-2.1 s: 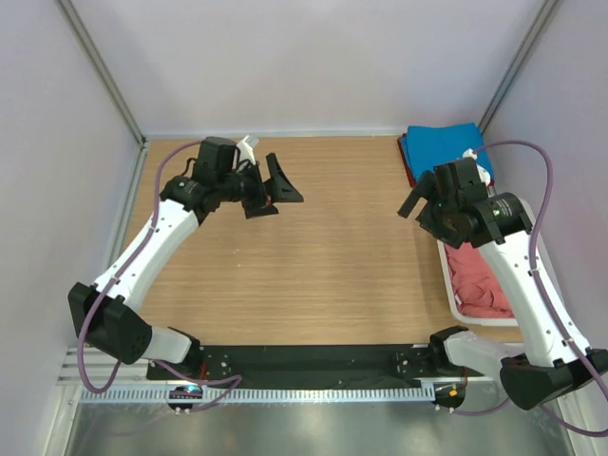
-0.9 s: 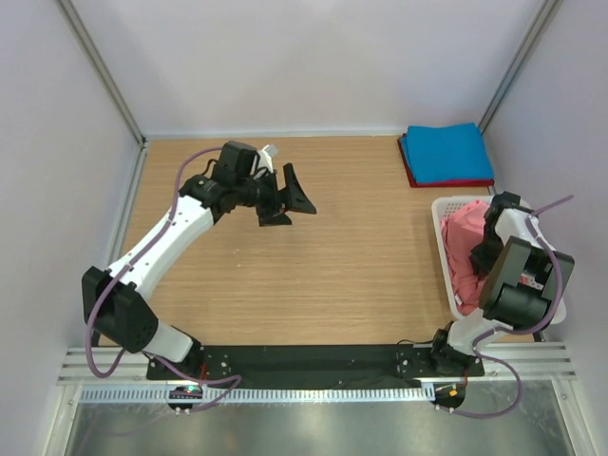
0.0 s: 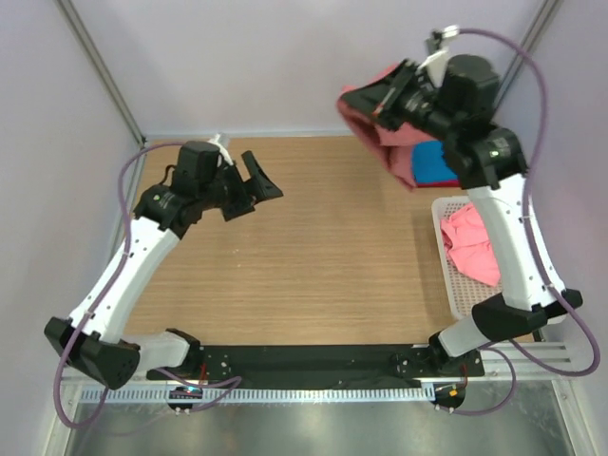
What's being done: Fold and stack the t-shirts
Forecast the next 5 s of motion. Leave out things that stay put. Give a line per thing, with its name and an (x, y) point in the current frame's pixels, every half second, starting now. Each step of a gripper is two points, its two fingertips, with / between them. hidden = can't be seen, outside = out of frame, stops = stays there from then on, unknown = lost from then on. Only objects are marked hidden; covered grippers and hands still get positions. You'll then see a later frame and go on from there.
coral red t-shirt: (391, 128) (291, 207) (294, 217) (298, 210) (314, 185) (310, 230) (311, 241) stops
robot's left gripper: (256, 206)/(281, 192) (217, 238)/(240, 218) (242, 233)/(264, 216) (255, 233)/(268, 225) (284, 163)/(284, 163) (227, 245)/(243, 229) (243, 248)/(263, 235) (287, 261)/(311, 259) (330, 214)/(341, 218) (331, 224)/(344, 233) (325, 213)/(325, 213)
robot's right gripper: (345, 98)/(345, 98) (338, 260)/(344, 261) (341, 211)/(356, 214) (317, 220)/(327, 223) (346, 150)/(346, 150) (281, 247)/(281, 247) (308, 227)/(323, 227) (342, 227)/(356, 230) (390, 210)/(403, 218) (408, 218)/(421, 228) (400, 218)/(412, 227)

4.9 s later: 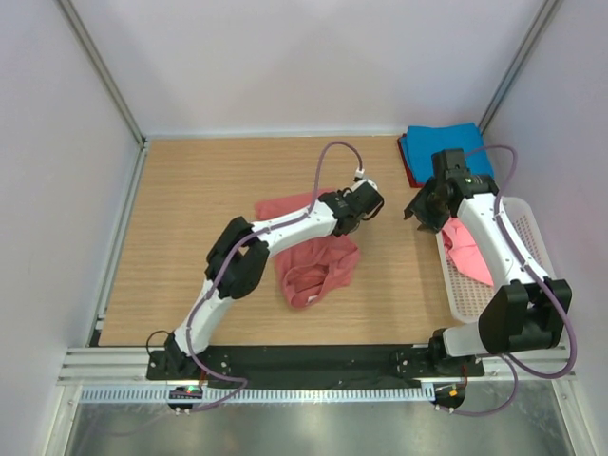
coral red t-shirt: (311, 243) (299, 244) (296, 246) (296, 247) (298, 248) (298, 249) (298, 249) (297, 224) (305, 185) (316, 254) (318, 254)
robot's left gripper: (331, 219)/(331, 219) (240, 207)/(240, 207) (206, 247)/(206, 247) (205, 246)/(218, 237) (216, 231)/(227, 223) (222, 229)/(232, 224) (225, 223)/(226, 223) (202, 146)/(202, 146) (171, 195)/(171, 195) (188, 244)/(188, 244) (201, 240)/(201, 240)
robot's right gripper: (406, 218)/(418, 228) (352, 227)/(364, 231) (339, 219)/(352, 221) (351, 224)/(353, 224) (354, 228)/(355, 228) (356, 228)/(357, 229) (357, 230)/(358, 231) (382, 151)/(384, 151) (410, 227)/(411, 228) (393, 234)/(403, 237) (355, 208)/(366, 209)

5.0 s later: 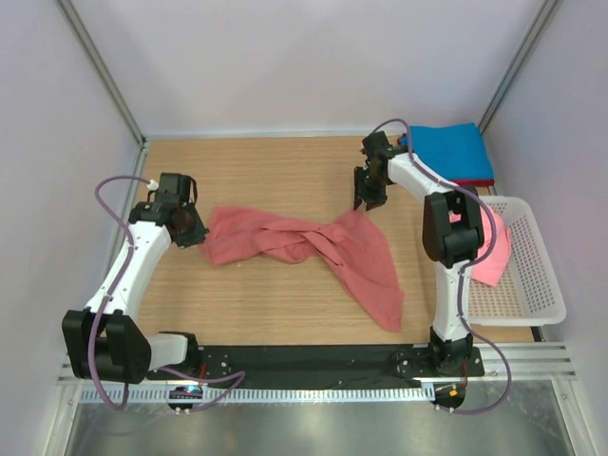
coral red t-shirt: (318, 254) (318, 254) (318, 254) (319, 252) (328, 220) (262, 179) (286, 214) (293, 231) (294, 250) (292, 258) (290, 248)
robot's left gripper: (201, 240)/(201, 240) (204, 238)/(204, 238) (205, 238)/(205, 238) (206, 236)/(206, 236) (185, 166)/(185, 166) (59, 109)/(59, 109) (100, 85)/(100, 85) (96, 72)/(96, 72) outside (49, 92)/(49, 92) (194, 100)/(194, 100)
robot's right gripper: (356, 208)/(367, 209) (351, 209)/(362, 209) (347, 212)/(358, 212) (349, 211)/(350, 211) (390, 139)/(390, 139) (512, 101)/(512, 101) (442, 116)/(442, 116) (440, 102)/(440, 102) (574, 181)/(574, 181) (516, 154)/(516, 154) (399, 142)/(399, 142)

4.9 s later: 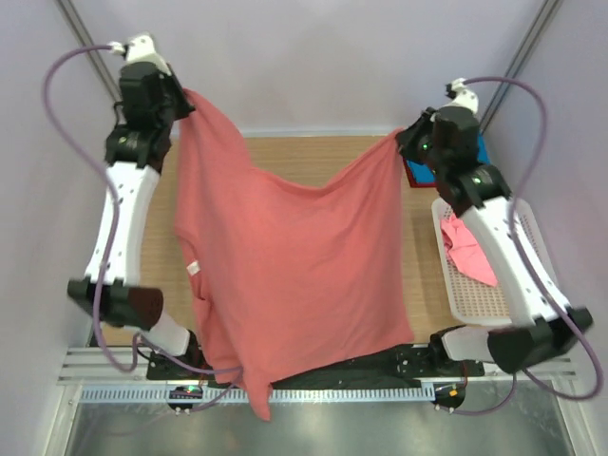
coral red t-shirt: (288, 258) (296, 220) (298, 206) (299, 201) (299, 204) (299, 204) (299, 204) (299, 204) (297, 218) (295, 225) (294, 225)
robot's left gripper: (182, 92)/(182, 92) (212, 106)/(212, 106) (210, 121)/(210, 121) (222, 148)/(222, 148) (214, 185)/(214, 185) (221, 208)/(228, 205) (200, 194)/(210, 189) (207, 220)/(212, 217) (199, 230)/(199, 230) (183, 192)/(197, 186) (208, 173)/(221, 166)
robot's right gripper: (402, 135)/(402, 135) (379, 120)/(379, 120) (390, 116)/(390, 116) (399, 137)/(399, 137) (399, 139)/(399, 139) (396, 149)/(401, 154) (370, 182)/(378, 185) (385, 215)/(393, 217) (389, 241)/(397, 243) (383, 221)/(394, 224) (385, 178)/(394, 182)

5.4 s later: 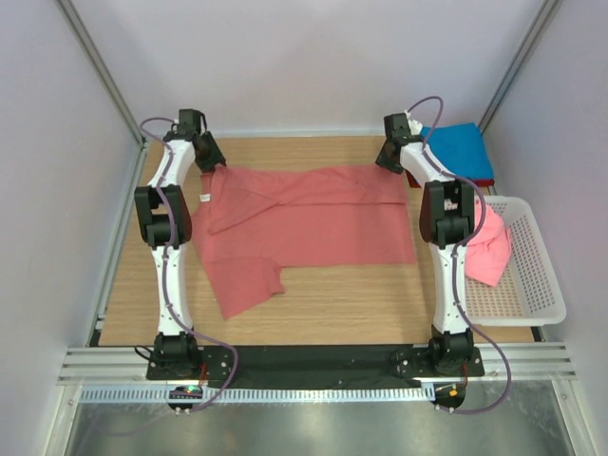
coral red t-shirt: (294, 225) (293, 225) (293, 224) (293, 224) (293, 219) (294, 213) (294, 211) (294, 211) (294, 211) (280, 225) (274, 229)
robot's left gripper: (218, 169)/(225, 164) (217, 165)/(217, 165) (216, 163)/(216, 163) (216, 164)/(216, 164) (206, 167)/(206, 167) (200, 168)/(200, 168) (185, 172)/(195, 165) (218, 212)/(229, 206) (222, 244)/(232, 238) (199, 256)/(210, 249) (193, 206)/(204, 198)
robot's right gripper: (383, 166)/(392, 170) (389, 158)/(389, 158) (394, 157)/(399, 160) (394, 163)/(397, 165) (397, 154)/(397, 154) (391, 145)/(391, 145) (389, 148)/(397, 153) (384, 181)/(392, 184) (386, 219)/(393, 222) (380, 239)/(387, 242) (383, 188)/(393, 192)

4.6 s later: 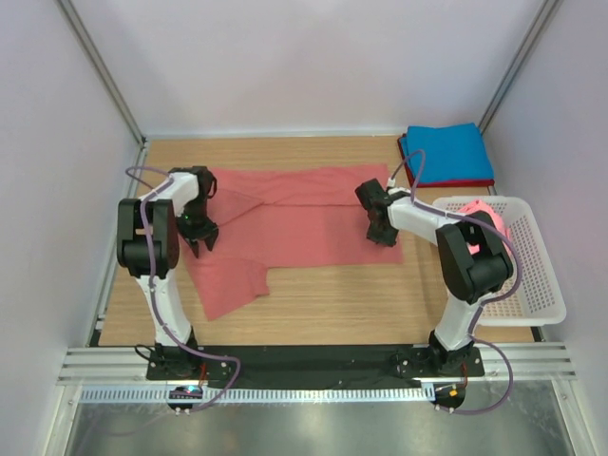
robot's left gripper: (197, 256)/(208, 250) (193, 204)/(205, 195) (203, 180)/(215, 170) (187, 191)/(196, 181) (184, 191)/(193, 181) (182, 191)/(192, 181) (186, 196)/(198, 186) (192, 193)/(204, 184) (191, 191)/(204, 182) (235, 185)/(249, 181) (231, 193)/(243, 189)
robot's right gripper: (380, 242)/(387, 244) (384, 183)/(394, 187) (379, 177)/(389, 181) (385, 171)/(385, 171) (387, 159)/(387, 159) (387, 158)/(395, 161) (381, 187)/(387, 189) (391, 203)/(391, 203) (390, 203)/(397, 206) (376, 194)/(387, 198) (377, 194)/(389, 198)

